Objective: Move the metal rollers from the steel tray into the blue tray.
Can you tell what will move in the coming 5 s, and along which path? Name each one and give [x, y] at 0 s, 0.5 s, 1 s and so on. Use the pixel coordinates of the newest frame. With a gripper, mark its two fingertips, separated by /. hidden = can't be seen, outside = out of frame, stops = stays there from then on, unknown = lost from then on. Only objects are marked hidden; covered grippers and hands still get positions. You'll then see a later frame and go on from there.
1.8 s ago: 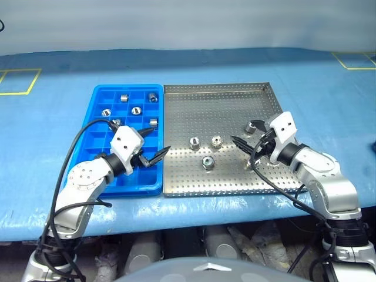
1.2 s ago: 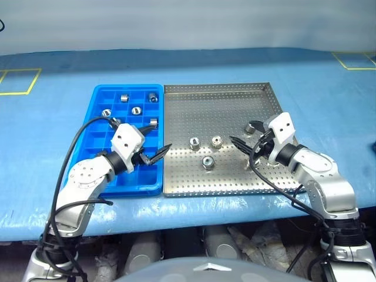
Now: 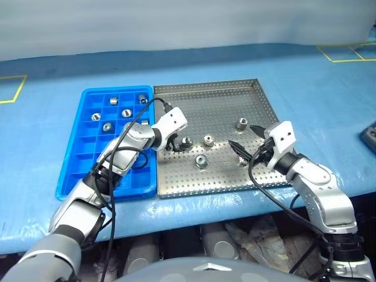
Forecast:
metal roller: [187, 143] [186, 142] [187, 140] [174, 139] [142, 138] [111, 137] [103, 135] hidden [90, 145] [81, 150] [75, 154]
metal roller: [201, 161] [200, 160] [200, 160] [202, 161] [208, 162] [214, 163] [215, 163] [216, 163] [208, 162] [195, 160] [189, 159]
metal roller: [209, 140] [207, 140] [207, 140] [207, 140] hidden hidden [223, 145] [225, 145] [217, 142] [202, 139] [195, 138]
metal roller: [244, 159] [243, 159] [243, 159] [243, 159] hidden hidden hidden hidden [247, 159] [239, 155] [232, 152]
metal roller: [242, 124] [240, 123] [240, 123] [244, 125] [252, 128] [260, 131] [261, 132] [262, 132] [251, 128] [233, 122] [226, 119]
left gripper: [192, 147]/[183, 136] [192, 147]/[184, 136] [192, 145]/[185, 136] [178, 144]/[172, 136] [147, 144]/[139, 136] [116, 143]/[107, 136] [108, 141]/[99, 135] [136, 127]/[117, 117] [186, 147]/[169, 127] [203, 168]/[194, 148] [198, 167]/[191, 154]
right gripper: [228, 140]/[250, 126] [228, 139]/[249, 125] [227, 138]/[249, 122] [222, 140]/[242, 123] [207, 149]/[223, 128] [193, 158]/[204, 133] [187, 163]/[196, 137] [191, 160]/[202, 135] [217, 160]/[232, 137] [232, 160]/[249, 139] [228, 158]/[246, 136]

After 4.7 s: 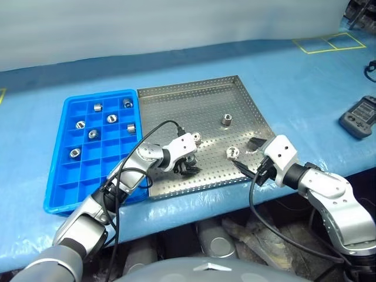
metal roller: [75, 153] [74, 154] [86, 147] [102, 138] [115, 132] [114, 134] hidden [77, 155] [66, 162] [67, 161] [70, 158]
metal roller: [190, 160] [188, 159] [156, 161] [118, 165] [86, 167] [101, 170] hidden [69, 194] [60, 203] [61, 203] [62, 200]
metal roller: [196, 138] [194, 138] hidden hidden hidden hidden [224, 144] [198, 139] [190, 139] [189, 139] [157, 132]
metal roller: [233, 153] [231, 152] [241, 158] [253, 165] [263, 171] [263, 171] hidden [235, 154] [226, 151] [227, 151] [230, 152]
metal roller: [227, 120] [225, 119] [238, 124] [253, 130] [266, 135] [266, 135] [260, 132] [229, 121] [219, 119] [219, 119] [223, 119]
dark metal roller: [253, 145] [251, 145] hidden hidden hidden hidden hidden [256, 146] [246, 142] [246, 142] [249, 144]
left gripper: [200, 170]/[192, 152] [197, 166]/[190, 155] [166, 165]/[157, 156] [129, 165]/[118, 158] [99, 164]/[87, 160] [113, 153]/[90, 145] [190, 123]/[170, 104] [206, 150]/[198, 135] [200, 147]/[194, 135] [197, 144]/[192, 133] [166, 136]/[159, 126]
right gripper: [231, 160]/[249, 139] [226, 156]/[244, 135] [213, 157]/[228, 134] [201, 159]/[212, 135] [192, 161]/[200, 136] [193, 162]/[202, 137] [213, 157]/[227, 134] [223, 161]/[241, 140] [222, 160]/[240, 139] [217, 159]/[235, 138] [211, 160]/[227, 139]

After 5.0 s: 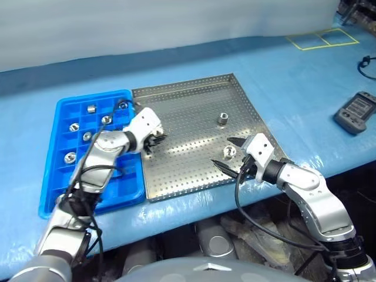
metal roller: [70, 158] hidden [111, 135] hidden hidden [105, 138] [90, 145] [83, 150] [84, 149] [85, 148] [95, 143]
metal roller: [62, 200] hidden hidden hidden hidden hidden [79, 183] [73, 189] [74, 188] [75, 187] hidden
metal roller: [157, 132] [114, 147] [111, 150] [115, 148] [122, 151] hidden hidden [97, 164] [97, 163] [98, 163] hidden
metal roller: [230, 152] hidden [261, 170] [260, 169] [261, 170] [257, 164] [246, 159] [239, 156] [240, 155] [235, 148] [201, 129]
metal roller: [223, 119] [256, 129] [264, 133] [263, 132] [264, 133] [256, 129] [242, 125] [234, 122] [235, 122] [237, 122] [248, 127]
dark metal roller: [249, 144] hidden hidden hidden hidden [280, 162] hidden [260, 149] hidden hidden hidden
left gripper: [166, 136]/[159, 126] [124, 148]/[114, 142] [120, 152]/[110, 145] [124, 150]/[114, 143] [140, 142]/[122, 131] [194, 142]/[177, 119] [209, 153]/[196, 127] [209, 154]/[197, 128] [208, 154]/[195, 129] [201, 156]/[187, 132] [171, 158]/[152, 137]
right gripper: [211, 160]/[227, 139] [199, 156]/[211, 134] [197, 156]/[210, 133] [198, 156]/[210, 133] [201, 149]/[216, 127] [240, 130]/[257, 124] [241, 153]/[263, 143] [232, 159]/[251, 149] [233, 159]/[247, 150] [230, 151]/[240, 143] [194, 132]/[205, 123]

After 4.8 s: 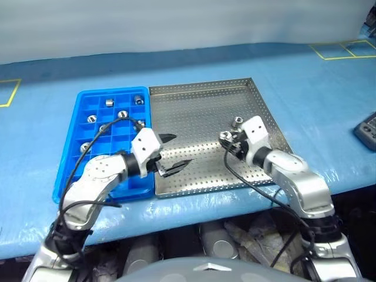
metal roller: [85, 148] [110, 135] [117, 132] [117, 132] [106, 136] [93, 143] [92, 143] [92, 143] [96, 141] [106, 136] [110, 134]
metal roller: [226, 137] [163, 115] [149, 127] [150, 135] hidden hidden hidden hidden [130, 139] [140, 136] [143, 135]
metal roller: [237, 123] [264, 133] [270, 137] [270, 137] hidden [244, 125] [245, 125] [239, 120] [213, 121] [164, 134] [140, 152]
dark metal roller: hidden [288, 165] [295, 171] [295, 171] hidden hidden hidden hidden hidden [283, 162] [287, 166]
left gripper: [192, 160]/[177, 136] [140, 156]/[115, 138] [140, 157]/[112, 143] [145, 154]/[119, 136] [192, 126]/[170, 106] [199, 132]/[182, 111] [201, 136]/[185, 114] [197, 140]/[181, 117] [175, 148]/[156, 126] [141, 169]/[116, 149] [135, 179]/[109, 162]
right gripper: [219, 140]/[230, 132] [157, 119]/[167, 109] [145, 131]/[153, 121] [143, 123]/[154, 110] [218, 107]/[236, 102] [231, 118]/[245, 112] [236, 122]/[249, 117] [230, 120]/[242, 114] [204, 124]/[214, 115] [155, 140]/[160, 127] [132, 159]/[136, 145]

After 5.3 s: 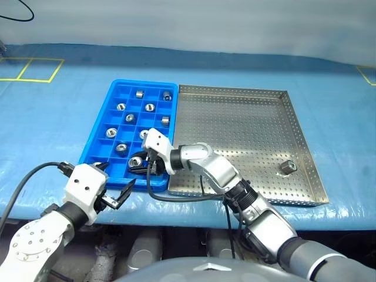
metal roller: [111, 133] [113, 132] [102, 138] [82, 149] [74, 154] [75, 153] [77, 152] [78, 152] [78, 152] [76, 152] [106, 136]
metal roller: [98, 166] hidden hidden [72, 188] [65, 195] [66, 193] [68, 192] [69, 191] [69, 191] hidden hidden
metal roller: [122, 149] [123, 148] hidden [96, 163] [88, 168] [90, 167] [91, 166] [93, 164] [93, 164] hidden [117, 152]
metal roller: [145, 135] [146, 135] [137, 137] [119, 144] [112, 147] [113, 147] [114, 146] [115, 145] [115, 145] [114, 146] [140, 136]
metal roller: [135, 163] [136, 169] [130, 173] [123, 178] hidden hidden hidden hidden hidden [114, 186] [135, 173]
dark metal roller: [288, 167] [290, 169] [289, 167] hidden [255, 146] [257, 146] [259, 146] [260, 145] [251, 139] [229, 125] [169, 128]
left gripper: [136, 179]/[109, 163] [145, 170]/[121, 152] [188, 142]/[167, 122] [207, 142]/[190, 119] [208, 145]/[191, 122] [205, 146]/[189, 123] [204, 145]/[188, 123] [204, 145]/[187, 122] [198, 147]/[181, 124] [184, 155]/[167, 132] [134, 163]/[107, 145]
right gripper: [128, 170]/[132, 156] [129, 156]/[137, 136] [206, 135]/[222, 123] [243, 143]/[261, 137] [247, 146]/[263, 139] [246, 144]/[261, 138] [247, 144]/[261, 138] [250, 142]/[263, 136] [241, 136]/[253, 131] [220, 123]/[229, 119] [160, 130]/[165, 122]

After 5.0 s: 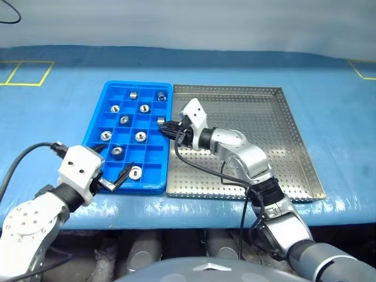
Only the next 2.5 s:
metal roller: [106, 136] [114, 132] [116, 131] [115, 132] [103, 137] [100, 139]
metal roller: [117, 152] [124, 149] [126, 148] [127, 147] hidden hidden
metal roller: [140, 136] [148, 135] [149, 134] [148, 134] [137, 137] [135, 137]
dark metal roller: [169, 128] [163, 138] [164, 146] [163, 152] [153, 154] [151, 154]
left gripper: [134, 163]/[107, 145] [134, 163]/[106, 147] [140, 159]/[113, 142] [148, 153]/[123, 136] [165, 144]/[143, 126] [168, 138]/[147, 121]
right gripper: [160, 130]/[165, 122] [157, 133]/[165, 123] [162, 134]/[172, 120] [172, 135]/[185, 119] [206, 139]/[223, 121] [213, 140]/[230, 123]

